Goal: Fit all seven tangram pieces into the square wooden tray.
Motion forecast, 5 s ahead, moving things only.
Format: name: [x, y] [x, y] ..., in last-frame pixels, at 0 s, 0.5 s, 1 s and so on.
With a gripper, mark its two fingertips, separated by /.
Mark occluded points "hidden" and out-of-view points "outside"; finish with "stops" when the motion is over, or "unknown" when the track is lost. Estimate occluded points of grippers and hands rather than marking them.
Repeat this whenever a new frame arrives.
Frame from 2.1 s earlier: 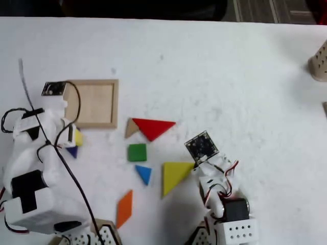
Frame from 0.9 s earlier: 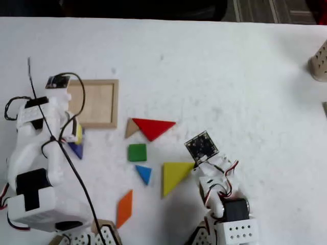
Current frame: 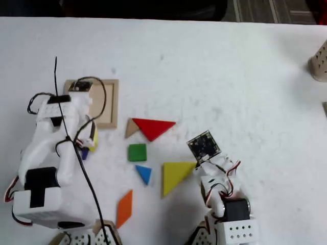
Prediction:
purple triangle: [85, 147] [83, 145] [78, 135] [83, 120] [88, 104] [86, 100] [86, 99] [87, 102] stops
left gripper: [81, 145]/[91, 146] [80, 146]/[88, 146] [75, 136]/[83, 135] [79, 120]/[87, 117] [84, 103]/[91, 100] [78, 102]/[106, 93] [71, 113]/[88, 110] [71, 117]/[77, 118] [80, 145]/[86, 147] [63, 150]/[69, 150] [34, 149]/[39, 145]
right gripper: [199, 172]/[205, 169] [199, 172]/[205, 169] [199, 172]/[205, 169] [199, 172]/[205, 169] [199, 172]/[205, 169] [199, 172]/[205, 169] [199, 172]/[205, 169] [199, 172]/[205, 169] [199, 172]/[205, 169] [205, 164]/[212, 162] [152, 133]/[162, 127]

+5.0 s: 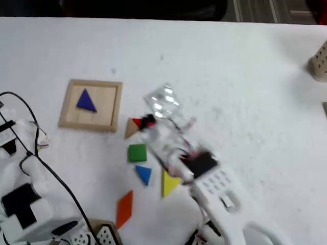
square wooden tray: [91, 105] [91, 105] [91, 105] [100, 105] [155, 97] [200, 109] [228, 141] [236, 149] [236, 149] [234, 149] [232, 151]
purple triangle: [86, 102] [86, 102] [86, 102] [95, 104] [143, 92] [187, 101] [215, 128] [223, 135] [223, 135] [219, 147] [216, 157]
right gripper: [152, 133]/[162, 127] [108, 115]/[125, 110] [112, 113]/[125, 111] [123, 101]/[130, 99] [179, 92]/[186, 92] [224, 104]/[231, 105] [253, 143]/[260, 145] [259, 150]/[269, 153] [241, 135]/[251, 136] [225, 139]/[234, 140] [217, 152]/[224, 151]

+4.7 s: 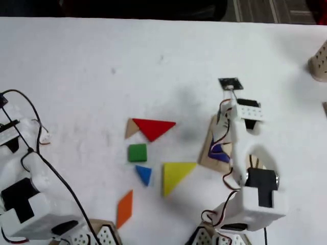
purple triangle: [217, 152] [215, 159] stops
orange parallelogram: [124, 209] [124, 209] [124, 209] [124, 209] [124, 209] [124, 209] [124, 209] [124, 208] [126, 202] [151, 173] [192, 155]
left gripper: [36, 146]/[41, 143] [41, 146]/[47, 144] [67, 153]/[72, 153] [84, 169]/[88, 174] [51, 157]/[58, 157] [6, 166]/[13, 160] outside outside outside outside [43, 144]/[55, 141]
right gripper: [219, 141]/[226, 141] [219, 156]/[226, 156] [231, 161]/[238, 162] [229, 161]/[236, 162] [218, 160]/[225, 158] [134, 210]/[134, 192] [127, 212]/[133, 197] [121, 214]/[132, 201] [121, 206]/[131, 198] [147, 176]/[157, 170] [186, 157]/[198, 153]

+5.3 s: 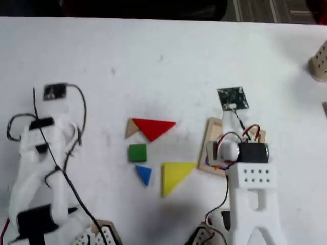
square wooden tray: [232, 151] [232, 151] [232, 151] [232, 151] [232, 151] [232, 151] [232, 152] [232, 152] [231, 154] [232, 158] [232, 159]
purple triangle: [216, 159] [216, 159] [216, 159] [216, 159] [216, 159] [216, 159] [215, 160] [215, 161] [214, 163] [214, 166] [215, 167]
orange parallelogram: [224, 158] [237, 155] [230, 151] [230, 151] [231, 152] [233, 157] [238, 169] [238, 171] [238, 174] [237, 177] [237, 177]
left gripper: [63, 146]/[73, 145] [71, 154]/[81, 156] [71, 154]/[81, 156] [71, 154]/[81, 156] [71, 155]/[81, 156] [72, 155]/[81, 156] [72, 155]/[81, 156] [72, 155]/[81, 156] [72, 155]/[82, 156] [74, 154]/[84, 156] [84, 154]/[96, 157]
right gripper: [219, 159]/[230, 156] [231, 155]/[243, 154] [227, 156]/[233, 147] [233, 159]/[238, 142] [233, 151]/[243, 142] [228, 148]/[235, 145] [229, 161]/[235, 158] [230, 162]/[237, 161] [226, 168]/[234, 167] [238, 172]/[245, 172] [232, 169]/[239, 169]

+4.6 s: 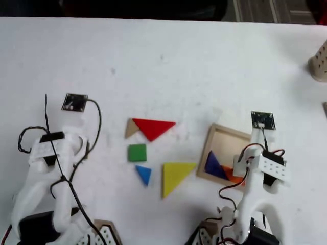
green square: [137, 153] [137, 153] [137, 153] [138, 153] [138, 153] [137, 153] [135, 153] [125, 148] [122, 146] stops
left gripper: [75, 154]/[84, 156] [86, 154]/[99, 157] [98, 155]/[113, 157] [110, 154]/[128, 157] [125, 151]/[145, 153] [127, 151]/[146, 154] [126, 150]/[144, 155] [113, 142]/[128, 145] [110, 135]/[125, 137] [119, 130]/[134, 133] [125, 127]/[139, 130]
right gripper: [240, 173]/[247, 174] [230, 168]/[237, 168] [219, 162]/[226, 162] [211, 158]/[218, 157] stops

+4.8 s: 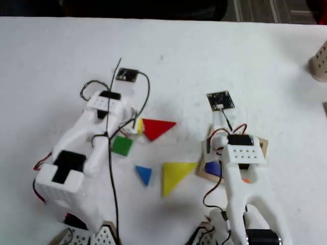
small tan triangle: [131, 128] [131, 127] [131, 126] [129, 123] [128, 121] hidden [228, 146] [227, 144] stops
left gripper: [124, 128]/[139, 131] [125, 127]/[139, 128] [126, 126]/[138, 126] [125, 122]/[137, 122] [142, 127]/[153, 129] [182, 138]/[194, 144] [217, 142]/[229, 147] [221, 135]/[246, 139] [166, 97]/[183, 101] [127, 102]/[141, 104] [95, 120]/[108, 119]
right gripper: [212, 158]/[219, 157] [212, 158]/[219, 157] [212, 158]/[219, 157] [212, 158]/[219, 157] [238, 162]/[245, 162] [285, 177]/[291, 179] [307, 202]/[313, 206] [312, 206]/[317, 210] [305, 184]/[311, 187] [268, 162]/[274, 164] [223, 143]/[230, 141]

